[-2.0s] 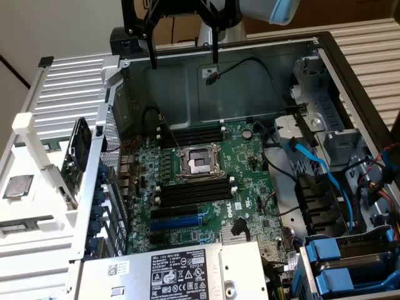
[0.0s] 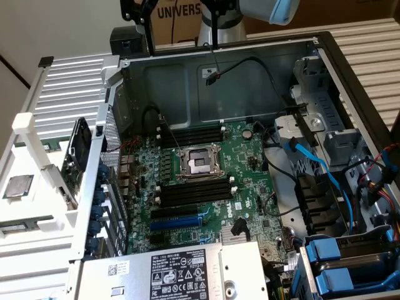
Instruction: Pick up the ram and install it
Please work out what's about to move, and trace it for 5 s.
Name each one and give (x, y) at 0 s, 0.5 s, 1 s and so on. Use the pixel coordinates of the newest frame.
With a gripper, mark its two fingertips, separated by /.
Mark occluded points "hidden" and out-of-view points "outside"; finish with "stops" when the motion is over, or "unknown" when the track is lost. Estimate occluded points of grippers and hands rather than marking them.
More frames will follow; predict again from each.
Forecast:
gripper: (207, 11)/(127, 7) (197, 4)/outside (184, 0)/outside outside outside outside outside outside outside outside outside

